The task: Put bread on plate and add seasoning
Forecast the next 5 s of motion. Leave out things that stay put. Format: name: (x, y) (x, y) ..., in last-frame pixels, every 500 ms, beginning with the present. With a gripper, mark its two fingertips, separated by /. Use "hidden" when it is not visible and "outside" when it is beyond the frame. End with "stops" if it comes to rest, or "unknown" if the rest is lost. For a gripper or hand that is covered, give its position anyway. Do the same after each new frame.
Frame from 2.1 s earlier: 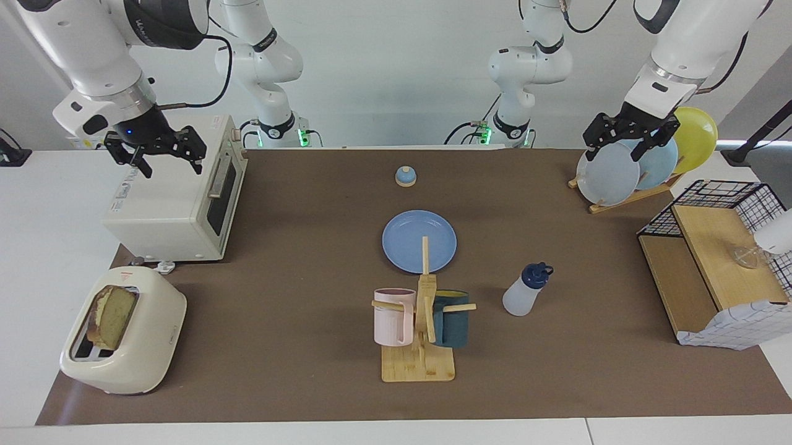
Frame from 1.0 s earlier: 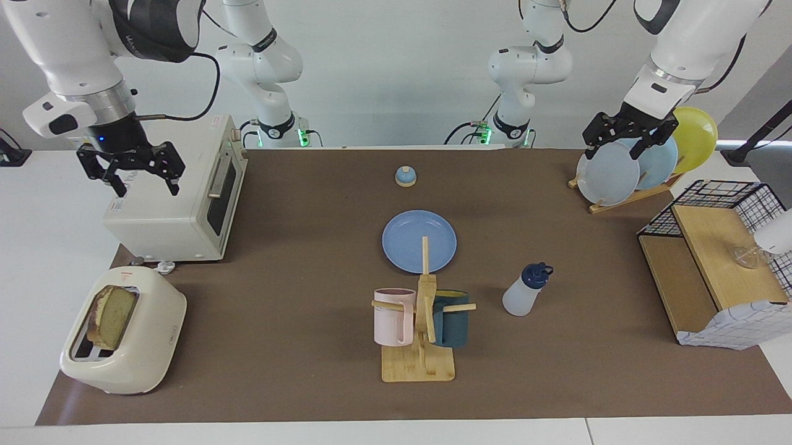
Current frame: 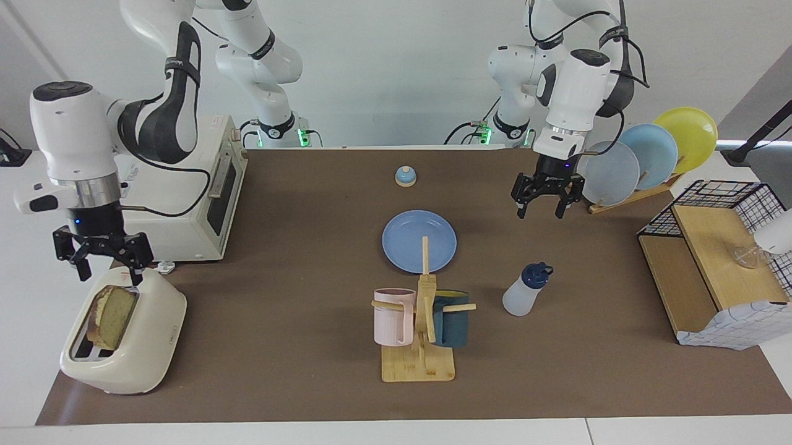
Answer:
slice of bread: (111, 319) (110, 319) (107, 316) (117, 293) (201, 238) (298, 225) (385, 217) (417, 221) (423, 229) stops
robot's left gripper: (524, 217)/(559, 216) (503, 228)/(536, 230) (489, 244)/(521, 247) (490, 256)/(522, 258) (498, 270)/(531, 272) (506, 281)/(539, 281) (505, 287)/(538, 286) (509, 294)/(542, 292) (507, 300)/(541, 299) (507, 302)/(540, 300) (513, 305)/(534, 304)
robot's right gripper: (88, 279)/(136, 284) (87, 299)/(127, 302) (100, 303)/(106, 303) (92, 275)/(98, 275) (191, 220)/(196, 220) (297, 206)/(301, 206) (384, 202)/(387, 202) (413, 206)/(416, 205) (419, 213)/(422, 213) (418, 217)/(421, 217) (414, 219)/(417, 218)

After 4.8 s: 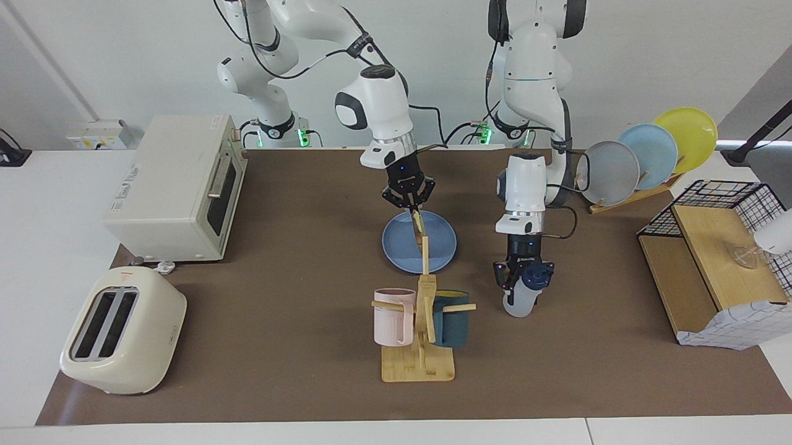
slice of bread: (420, 232) (415, 232) (409, 234) (406, 235) (404, 236) stops
seasoning bottle with blue cap: (527, 290) (532, 293) (544, 300) (555, 303) (566, 286) (574, 258) (573, 215) (557, 194) (537, 179) (518, 165) (507, 148)
robot's left gripper: (513, 305)/(534, 304) (518, 307)/(539, 306) (532, 316)/(551, 315) (543, 317)/(564, 318) (549, 304)/(571, 306) (560, 261)/(582, 268) (560, 217)/(579, 228) (543, 194)/(558, 208) (531, 179)/(542, 195) (516, 168)/(523, 184) (507, 154)/(513, 169)
robot's right gripper: (415, 219)/(418, 218) (408, 220)/(411, 219) (389, 226)/(405, 224) (388, 224)/(409, 222) (386, 223)/(408, 223) (380, 222)/(406, 223) (382, 221)/(414, 220) (368, 219)/(403, 219) (311, 219)/(351, 220) (332, 188)/(369, 187) (397, 138)/(430, 126)

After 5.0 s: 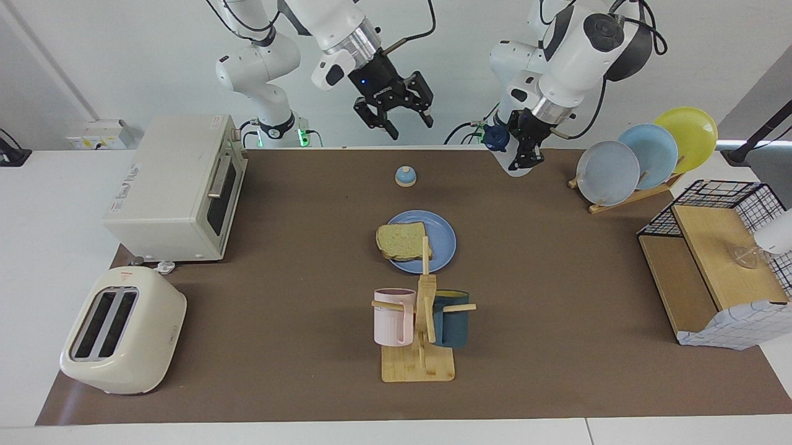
robot's right gripper: (396, 138)/(429, 127) (446, 121)/(469, 111) (464, 123)/(481, 116) (475, 131)/(490, 124) (477, 134)/(492, 128) (477, 132)/(490, 126) (477, 132)/(489, 126) (477, 132)/(488, 128) (477, 133)/(487, 129) (480, 132)/(484, 130) (479, 133)/(481, 132)

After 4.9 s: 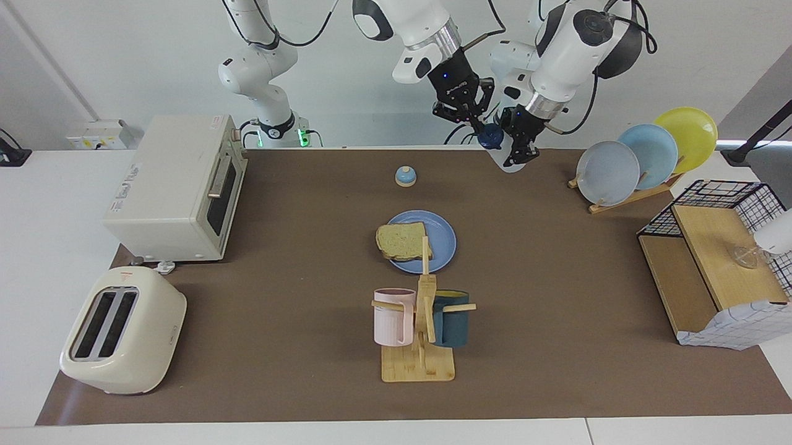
seasoning bottle with blue cap: (504, 146) (501, 146) (502, 147) (501, 148) (493, 151) (477, 157) (462, 163) (455, 177) (456, 195) stops
robot's left gripper: (500, 150)/(508, 165) (500, 150)/(507, 164) (500, 150)/(507, 165) (499, 151)/(508, 165) (496, 154)/(504, 167) (483, 162)/(490, 174) (475, 163)/(481, 173) (470, 182)/(473, 192) (474, 196)/(474, 206) (474, 203)/(472, 212) (472, 196)/(467, 205)
robot's right gripper: (480, 132)/(482, 131) (467, 137)/(469, 137) (416, 158)/(440, 152) (236, 182)/(279, 182) (172, 163)/(216, 167) (174, 167)/(218, 171) (161, 171)/(205, 174) (153, 166)/(198, 169) stops

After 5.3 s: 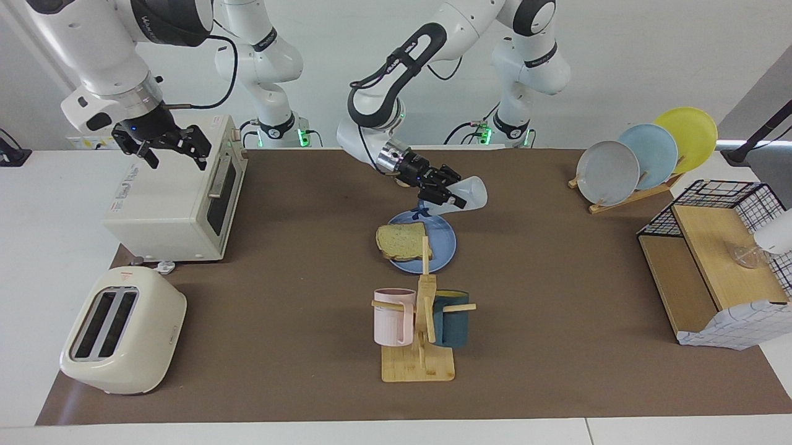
seasoning bottle with blue cap: (453, 198) (471, 212) (479, 216) (422, 184) (462, 208) (484, 227) (443, 211) (446, 209) (468, 213) (491, 215) (513, 206)
robot's left gripper: (472, 197)/(466, 206) (490, 210)/(484, 220) (501, 215)/(496, 224) (438, 183)/(429, 190) (475, 203)/(470, 212) (514, 229)/(512, 240) (452, 205)/(444, 213) (473, 212)/(467, 221) (499, 222)/(496, 233) (507, 213)/(508, 223) (530, 205)/(538, 213)

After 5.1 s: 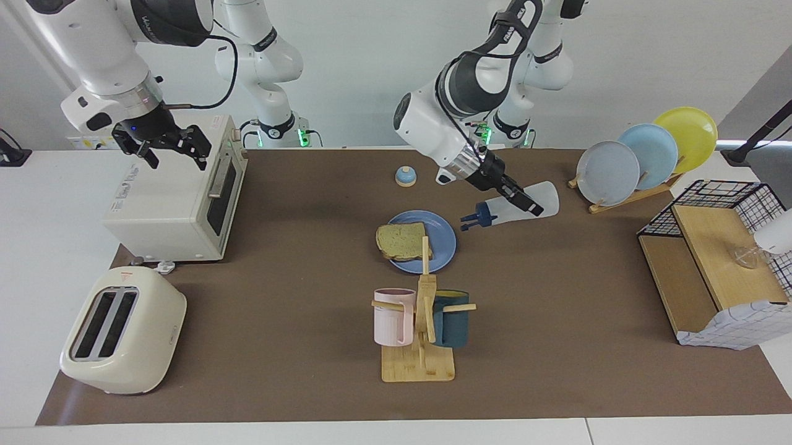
seasoning bottle with blue cap: (516, 205) (528, 216) (541, 228) (554, 237) (556, 249) (555, 252) (549, 258) (542, 266) (537, 271) (533, 274) (531, 274)
robot's left gripper: (533, 204)/(541, 212) (536, 216)/(552, 223) (539, 230)/(559, 235) (545, 243)/(567, 246) (542, 258)/(564, 259) (540, 266)/(560, 267) (533, 273)/(552, 275) (527, 280)/(545, 282) (522, 283)/(540, 286) stops

